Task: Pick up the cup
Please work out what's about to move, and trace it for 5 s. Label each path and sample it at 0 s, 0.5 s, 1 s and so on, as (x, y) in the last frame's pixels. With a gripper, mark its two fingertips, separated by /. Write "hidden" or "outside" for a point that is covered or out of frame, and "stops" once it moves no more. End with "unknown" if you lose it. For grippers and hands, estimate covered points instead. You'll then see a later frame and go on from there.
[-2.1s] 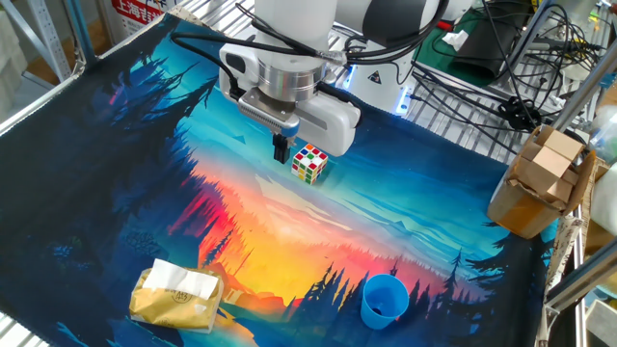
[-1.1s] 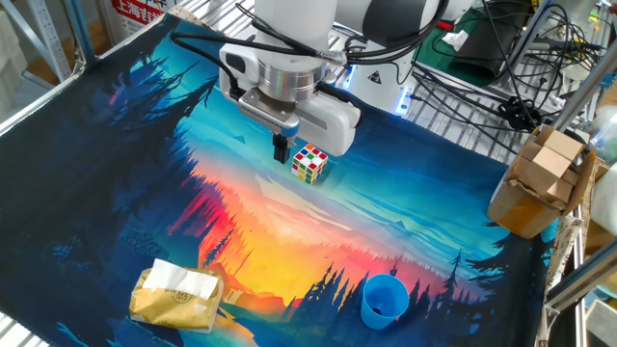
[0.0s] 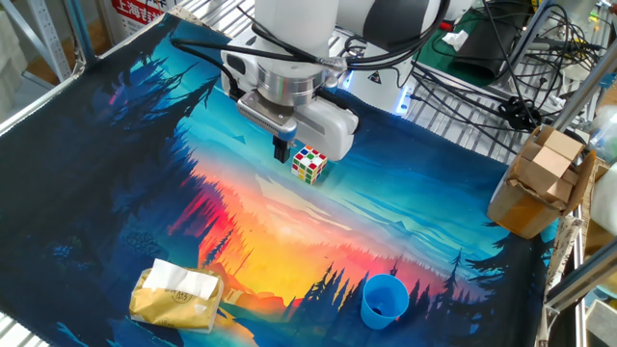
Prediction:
robot gripper: (280, 161)/(284, 163) (280, 161)/(285, 163) (283, 163)/(288, 165) (297, 169)/(302, 172) (316, 178)/(321, 181) (324, 182)/(329, 185) (332, 185)/(336, 188) (332, 185)/(336, 188) (332, 185)/(337, 188) (333, 186)/(337, 189) (348, 204)/(352, 207)

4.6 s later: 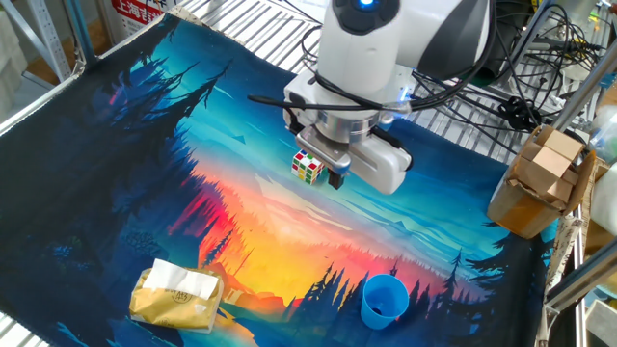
robot gripper: (333, 186)/(337, 189) (351, 208)/(356, 211) (367, 228)/(372, 231) (379, 245)/(384, 248) (381, 256)/(386, 259) (380, 261)/(385, 264) (378, 263)/(385, 268) (376, 265)/(386, 273) (373, 267)/(387, 279) (370, 270)/(387, 285) (365, 267)/(392, 292)

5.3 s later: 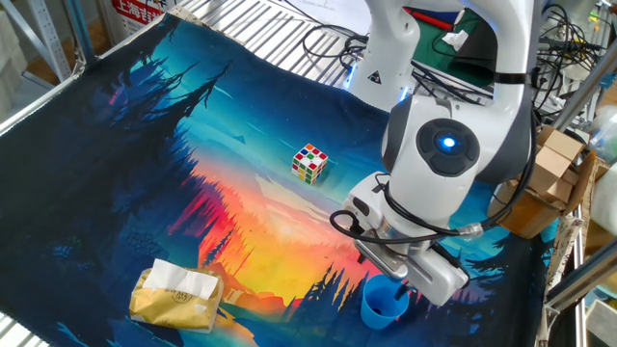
blue plastic cup: (384, 301) (384, 301) (384, 301) (384, 301) (384, 301) (384, 301) (386, 302) (388, 304) (392, 302) (391, 296) (364, 270)
robot gripper: (360, 262)/(398, 299) (357, 261)/(400, 301) (356, 264)/(398, 304) (356, 266)/(397, 305) (359, 265)/(398, 305) (359, 265)/(398, 305) (366, 273)/(391, 297) (373, 280)/(384, 290) (379, 281)/(384, 284) (378, 274)/(383, 278) (350, 250)/(355, 254)

